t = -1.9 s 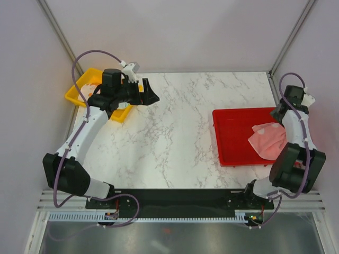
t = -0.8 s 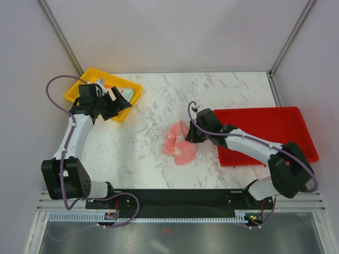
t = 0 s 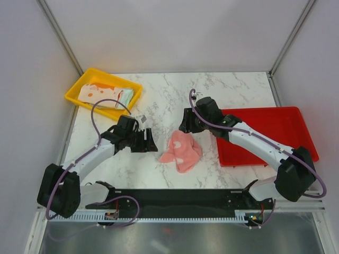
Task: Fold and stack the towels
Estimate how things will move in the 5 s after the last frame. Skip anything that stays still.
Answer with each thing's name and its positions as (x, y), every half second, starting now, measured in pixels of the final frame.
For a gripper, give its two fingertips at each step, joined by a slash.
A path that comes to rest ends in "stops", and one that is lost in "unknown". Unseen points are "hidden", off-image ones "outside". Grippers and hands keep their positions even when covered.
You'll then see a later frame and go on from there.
pink bunny towel: (182, 151) (182, 151) (180, 145) (174, 145) (176, 137) (173, 131) stops
robot's left gripper: (147, 150)/(157, 149) (161, 158)/(166, 158) (164, 140)/(164, 140) (155, 137)/(155, 137) (154, 139)/(154, 139) (152, 134)/(152, 134) (151, 147)/(151, 147) (150, 153)/(150, 153) (149, 155)/(149, 155) stops
robot's right gripper: (180, 128)/(186, 128) (186, 138)/(193, 137) (185, 156)/(193, 155) (187, 155)/(195, 154) (187, 150)/(187, 150) (189, 98)/(189, 98) (181, 124)/(188, 120) (182, 161)/(188, 157) (184, 164)/(192, 160) (183, 163)/(191, 163) (184, 163)/(191, 164)

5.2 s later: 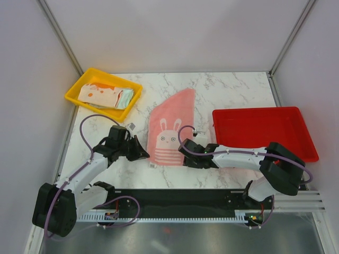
pink bunny towel: (172, 130) (172, 130) (174, 127) (169, 145) (192, 122) (185, 111) (183, 106) (181, 110) (180, 113) (181, 115) (181, 117)
robot's left gripper: (149, 156)/(149, 156) (148, 155)/(148, 155) (153, 137)/(153, 137) (144, 107)/(144, 107) (161, 88)/(161, 88) (162, 73)/(162, 73) (154, 68)/(154, 68) (158, 79)/(158, 79) (161, 102)/(161, 102) (163, 124)/(163, 124) (164, 128)/(164, 128)
robot's right gripper: (186, 163)/(192, 164) (188, 162)/(189, 162) (186, 144)/(186, 144) (195, 107)/(195, 107) (209, 74)/(209, 74) (194, 70)/(194, 70) (188, 62)/(188, 62) (187, 72)/(187, 72) (203, 91)/(203, 91) (205, 113)/(205, 113) (205, 114)/(205, 114)

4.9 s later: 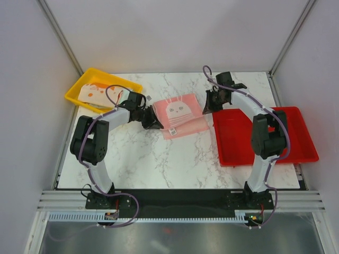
pink bunny towel: (181, 116) (183, 119) (182, 119) (180, 114) (179, 113) (179, 116) (178, 117) (177, 117) (178, 117) (174, 120) (174, 120)
robot's left gripper: (163, 128)/(163, 128) (166, 135)/(166, 135) (163, 133)/(163, 133) (157, 113)/(157, 113) (158, 114)/(158, 114) (157, 126)/(157, 126) (153, 127)/(156, 126) (153, 120)/(158, 118) (154, 130)/(158, 129) (149, 135)/(155, 133) (161, 98)/(165, 97)
robot's right gripper: (204, 113)/(204, 113) (206, 117)/(206, 117) (197, 118)/(197, 118) (191, 117)/(191, 117) (196, 118)/(196, 118) (199, 128)/(199, 128) (196, 134)/(198, 134) (193, 133)/(195, 134) (192, 141)/(194, 141) (192, 137)/(195, 137) (192, 102)/(195, 102)

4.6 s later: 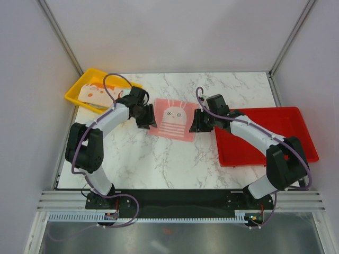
pink bunny towel: (174, 120) (175, 120) (175, 119) (175, 119) (175, 119) (175, 119) (175, 119) (176, 120) (176, 123) (177, 126) (179, 131)
robot's left gripper: (150, 128)/(157, 126) (160, 101)/(164, 100) (161, 100)/(166, 100) (159, 98)/(165, 99) (159, 92)/(165, 94) (159, 92)/(165, 95) (160, 102)/(165, 104) (149, 111)/(156, 112) (155, 129)/(161, 129) (150, 144)/(156, 143) (152, 140)/(160, 139)
robot's right gripper: (190, 130)/(194, 130) (192, 103)/(195, 103) (195, 106)/(198, 106) (197, 106)/(203, 105) (197, 102)/(203, 101) (197, 105)/(202, 104) (198, 105)/(202, 105) (191, 102)/(195, 101) (186, 132)/(188, 131) (185, 144)/(187, 144) (188, 152)/(190, 151)

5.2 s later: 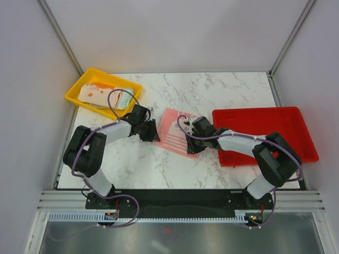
pink bunny towel: (180, 134) (172, 139) (169, 141) (169, 141) (169, 141) (169, 140) (170, 138) (171, 137) (171, 141) (172, 144) (172, 148)
robot's left gripper: (156, 141)/(159, 140) (150, 153)/(150, 153) (146, 126)/(154, 126) (142, 122)/(150, 124) (146, 118)/(153, 120) (148, 121)/(151, 122) (150, 117)/(150, 117) (149, 119)/(149, 119) (148, 138)/(148, 138) (148, 149)/(148, 149) (146, 139)/(152, 140)
robot's right gripper: (188, 152)/(190, 151) (186, 155)/(189, 154) (179, 131)/(186, 127) (189, 121)/(195, 118) (188, 121)/(193, 119) (189, 122)/(192, 121) (192, 119)/(192, 119) (194, 121)/(194, 121) (195, 140)/(195, 140) (196, 149)/(196, 149) (197, 147)/(200, 146)

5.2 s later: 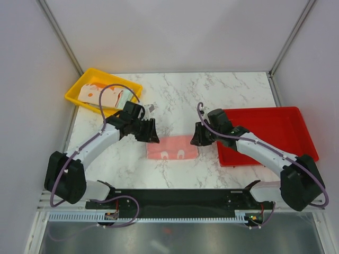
pink bunny towel: (172, 148) (172, 148) (172, 148) (172, 148) (172, 148) (165, 137) (155, 124) (132, 101) (122, 94) (117, 92) (112, 92)
robot's left gripper: (153, 141)/(159, 142) (149, 147)/(154, 147) (150, 155)/(155, 155) (146, 145)/(154, 145) (146, 152)/(156, 151) (155, 149)/(155, 149) (139, 118)/(139, 118) (119, 94)/(119, 94) (111, 88)/(111, 88) (98, 83)/(98, 83) (87, 84)/(96, 86)
robot's right gripper: (191, 143)/(193, 143) (192, 151)/(194, 151) (189, 155)/(191, 155) (188, 148)/(191, 148) (187, 146)/(190, 145) (187, 140)/(191, 139) (189, 134)/(193, 133) (187, 133)/(191, 131) (185, 134)/(190, 133) (182, 134)/(186, 133) (181, 139)/(186, 137)

